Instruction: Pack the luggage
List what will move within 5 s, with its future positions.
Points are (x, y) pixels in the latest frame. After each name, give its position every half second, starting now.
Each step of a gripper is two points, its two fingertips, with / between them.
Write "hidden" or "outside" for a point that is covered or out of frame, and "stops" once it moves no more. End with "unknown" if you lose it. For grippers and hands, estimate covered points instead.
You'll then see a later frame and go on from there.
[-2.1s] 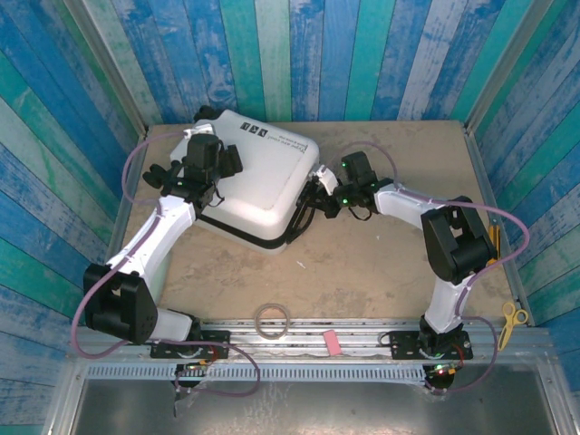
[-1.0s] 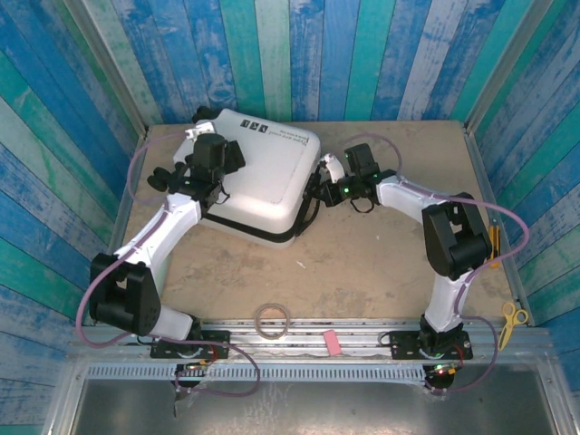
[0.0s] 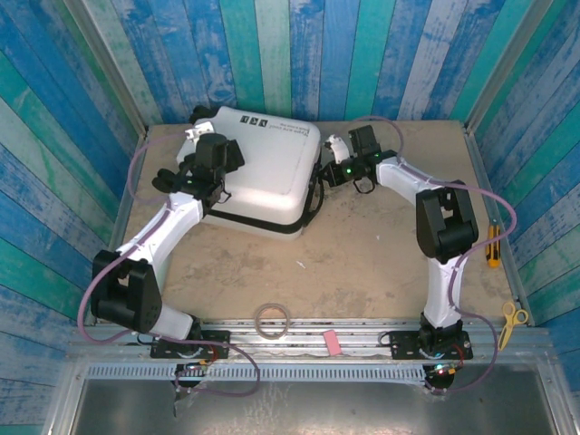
white hard-shell suitcase: (247, 171) (248, 170) (248, 168) (249, 167) (249, 167) (251, 165) (251, 165) (251, 165) (249, 170) (236, 177) (220, 177)
robot's left gripper: (203, 159)/(233, 149) (202, 159)/(232, 149) (203, 158)/(232, 148) (203, 158)/(232, 148) (203, 158)/(233, 148) (203, 156)/(233, 146) (205, 174)/(238, 170) (255, 186)/(287, 198) (261, 193)/(292, 205) (259, 193)/(289, 206) (303, 221)/(327, 242)
robot's right gripper: (322, 175)/(322, 175) (322, 172)/(322, 172) (324, 170)/(325, 170) (326, 168)/(326, 168) (326, 164)/(326, 164) (327, 157)/(332, 156) (330, 157)/(338, 159) (322, 170)/(325, 171) (321, 185)/(323, 185) (296, 213)/(299, 214) (333, 212)/(345, 210)

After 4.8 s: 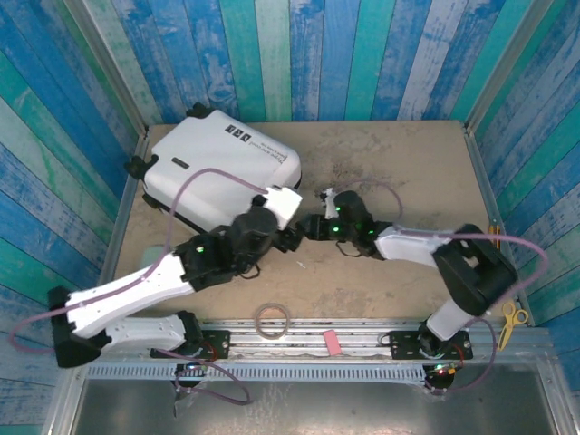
white hard-shell suitcase: (221, 178) (219, 177) (216, 177) (215, 176) (213, 175) (214, 179) (218, 187) (221, 193) stops
robot's left gripper: (280, 198)/(308, 217) (297, 237)/(316, 257) (265, 232)/(286, 244) (260, 235)/(280, 247) (269, 233)/(273, 235) (268, 244)/(271, 246) (277, 254)/(280, 257) (279, 252)/(281, 254) (284, 243)/(294, 249) (285, 241)/(294, 245) (289, 241)/(293, 242)
robot's right gripper: (298, 225)/(309, 225) (361, 215)/(376, 213) (352, 217)/(365, 215) (347, 212)/(359, 210) (341, 199)/(352, 194) (315, 212)/(322, 203) (313, 235)/(318, 222) (301, 236)/(305, 222) (296, 230)/(300, 216) (304, 225)/(309, 211) (307, 223)/(312, 210)

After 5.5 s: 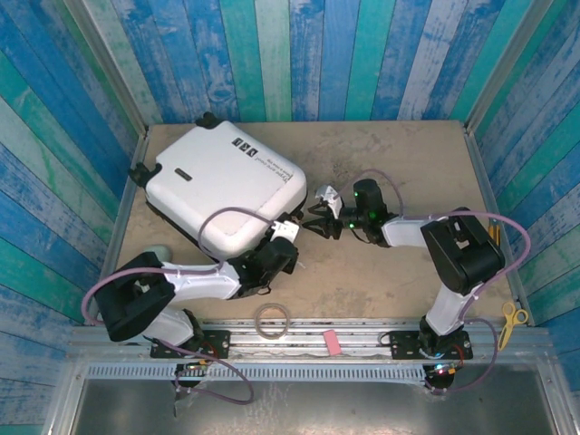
robot's right gripper: (304, 225)/(309, 212) (297, 223)/(301, 210) (294, 226)/(298, 215) (294, 225)/(298, 215) (286, 235)/(288, 231) (291, 228)/(293, 224) (292, 234)/(297, 223) (288, 231)/(294, 221) (288, 220)/(290, 218) (295, 223)/(295, 223) (295, 219)/(297, 213)

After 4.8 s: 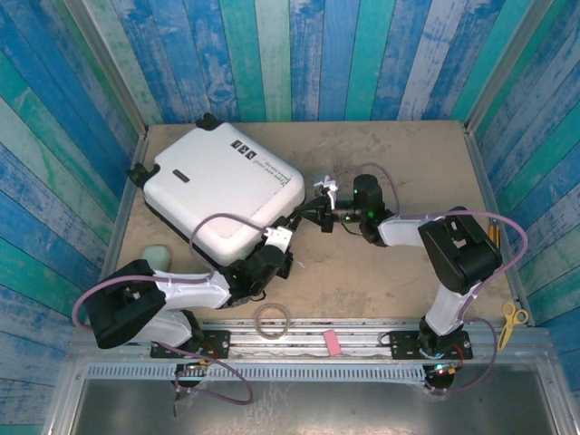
robot's right gripper: (296, 212)/(296, 212) (299, 229)/(302, 221) (290, 231)/(293, 222) (287, 229)/(291, 219) (289, 224)/(294, 214) (287, 227)/(291, 218) (285, 225)/(285, 225) (286, 226)/(286, 226) (293, 214)/(293, 214) (295, 229)/(300, 219) (286, 234)/(291, 225)

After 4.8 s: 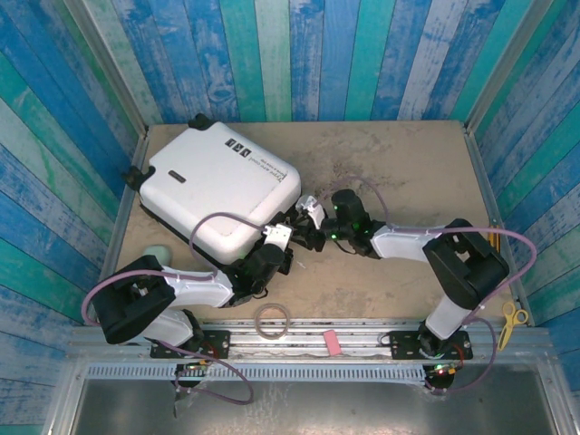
white hard-shell suitcase: (217, 194) (217, 194) (217, 194) (217, 194) (219, 194) (227, 194) (239, 188) (250, 181) (249, 180) (249, 179) (256, 178)
robot's left gripper: (286, 241)/(289, 242) (286, 241)/(289, 242) (286, 241)/(289, 242) (286, 241)/(289, 242) (287, 242)/(290, 243) (294, 247)/(296, 248) (297, 251)/(298, 251) (305, 285)/(305, 286) (254, 223)/(288, 227) (187, 244)/(217, 227) (185, 242)/(210, 225)
robot's right gripper: (287, 237)/(292, 226) (287, 233)/(294, 223) (284, 227)/(290, 218) (288, 222)/(288, 221) (296, 218)/(296, 217) (313, 203)/(313, 202) (314, 192)/(314, 192) (324, 162)/(324, 162) (323, 160)/(330, 154) (320, 120)/(324, 119) (308, 163)/(309, 162)

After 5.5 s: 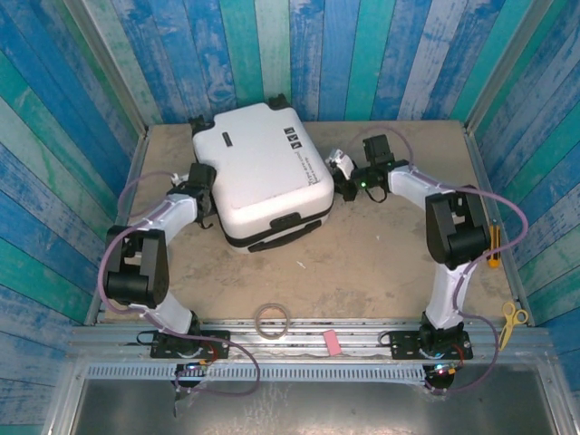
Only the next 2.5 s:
white hard-shell suitcase: (263, 177) (275, 181) (291, 180) stops
robot's left gripper: (178, 216)/(206, 206) (180, 201)/(209, 196) (197, 197)/(226, 194) (196, 197)/(225, 194) (170, 205)/(201, 194) (166, 218)/(198, 209)
robot's right gripper: (321, 187)/(321, 187) (333, 207)/(335, 204) (357, 204)/(366, 199) (367, 217)/(374, 215) (379, 205)/(412, 199) (383, 199)/(415, 192)

